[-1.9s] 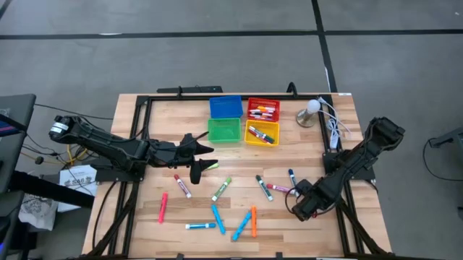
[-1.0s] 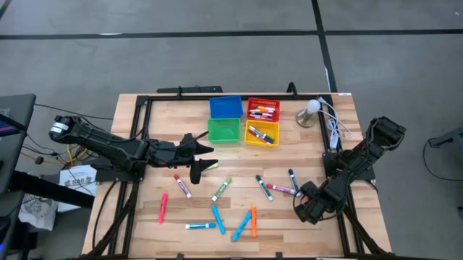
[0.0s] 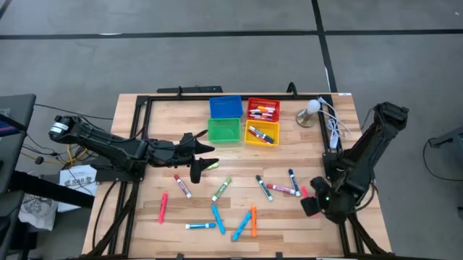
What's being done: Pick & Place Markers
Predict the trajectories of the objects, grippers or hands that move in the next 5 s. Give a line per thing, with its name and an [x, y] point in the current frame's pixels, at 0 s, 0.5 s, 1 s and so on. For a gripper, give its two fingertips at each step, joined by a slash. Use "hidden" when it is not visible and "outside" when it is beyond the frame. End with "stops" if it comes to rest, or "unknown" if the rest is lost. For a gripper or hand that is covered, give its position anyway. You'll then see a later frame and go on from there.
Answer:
pink highlighter: [309, 201] [286, 188] [261, 180] [237, 172] [228, 167] [225, 167] [225, 168] [224, 167] [223, 166] [222, 161] [222, 142]
robot's left gripper: [216, 149]/[219, 160] [217, 149]/[220, 159] [220, 158]/[217, 170] [221, 160]/[219, 170] [224, 162]/[222, 172] [229, 162]/[228, 172] [229, 160]/[229, 166] [229, 162]/[229, 165] [228, 162]/[228, 165] [226, 161]/[226, 164] [228, 138]/[228, 141]
robot's right gripper: [308, 209]/[310, 208] [285, 196]/[285, 195] [260, 178]/[260, 176] [236, 179]/[236, 177] [226, 173]/[226, 171] [223, 176]/[224, 174] [223, 175]/[224, 173] [223, 176]/[224, 173] [232, 184]/[233, 176] [259, 173]/[263, 165] [277, 167]/[281, 160]

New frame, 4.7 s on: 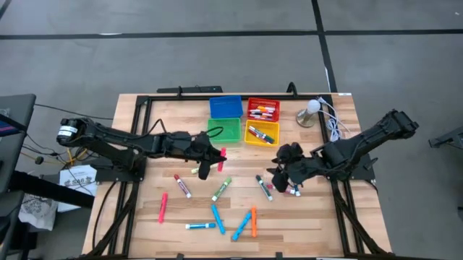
pink highlighter: [221, 159] [223, 131] [229, 109] [229, 103] [226, 105] [226, 106] [225, 110] [223, 112] [223, 114] stops
robot's left gripper: [226, 155]/[227, 158] [227, 123]/[227, 126] [234, 105]/[235, 108] [233, 101]/[233, 103] [229, 102]/[230, 105] [229, 103]/[229, 105] [229, 109]/[229, 111] [228, 112]/[228, 115] [227, 112]/[227, 116] [228, 106]/[229, 112] [230, 109]/[232, 115]
robot's right gripper: [267, 169]/[271, 161] [281, 162]/[284, 156] [285, 153]/[286, 151] stops

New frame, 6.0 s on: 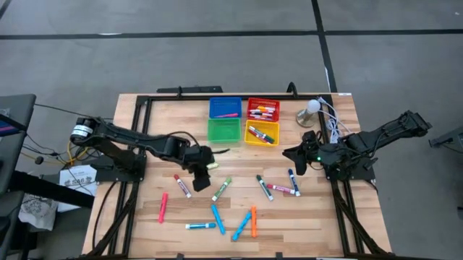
yellow-green highlighter: [205, 168] [205, 168] [205, 168] [205, 168] [205, 168] [205, 170] [207, 175] [211, 171] [215, 141] [223, 112] [224, 110]
robot's left gripper: [208, 170]/[209, 177] [204, 166]/[206, 173] [207, 161]/[209, 168] [206, 165]/[208, 171] [205, 167]/[207, 172] [207, 166]/[208, 169] [212, 177]/[212, 179] [217, 178]/[216, 180] [225, 135]/[225, 138] [228, 104]/[229, 107] [229, 106]/[230, 109]

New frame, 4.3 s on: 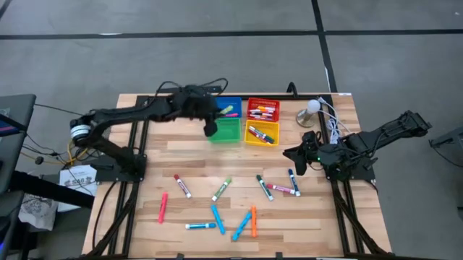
robot's left gripper: [224, 111]/[225, 114] [233, 102]/[233, 104] [229, 108]/[230, 110] [228, 107]/[228, 110] [228, 107]/[228, 110] [227, 106]/[228, 111] [232, 98]/[234, 104] [226, 130]/[229, 136] [216, 164]/[219, 170] [198, 184]/[204, 187] [179, 200]/[186, 202]

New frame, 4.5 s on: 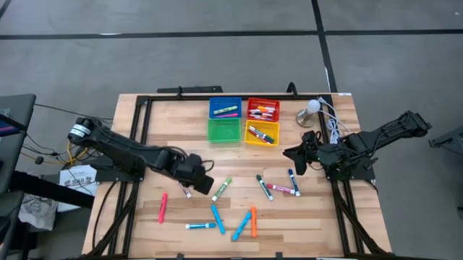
pink highlighter: [163, 208] [163, 208] [163, 208] [163, 208] [163, 209] [164, 210] [170, 209] [194, 196] [221, 168] [231, 135] [228, 104]
robot's left gripper: [198, 184]/[204, 187] [179, 200]/[186, 202] [163, 205]/[170, 206] [160, 204]/[167, 205] [160, 207]/[166, 208] [162, 208]/[165, 208] [170, 208]/[172, 208] [197, 197]/[197, 198] [226, 166]/[227, 167] [239, 127]/[241, 129] [229, 99]/[231, 101]

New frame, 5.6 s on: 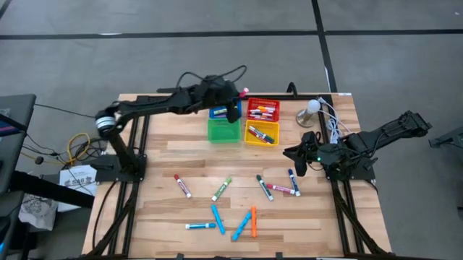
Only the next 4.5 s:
pink highlighter: [238, 97] [232, 100] [230, 103] [228, 106] [226, 108] stops
robot's left gripper: [242, 95]/[243, 97] [234, 98]/[234, 100] [229, 104]/[229, 106] [228, 108]/[228, 110] [228, 108]/[228, 111] [227, 104]/[228, 111] [231, 94]/[234, 101] [239, 127]/[242, 134] [239, 162]/[243, 165] [229, 187]/[234, 189]

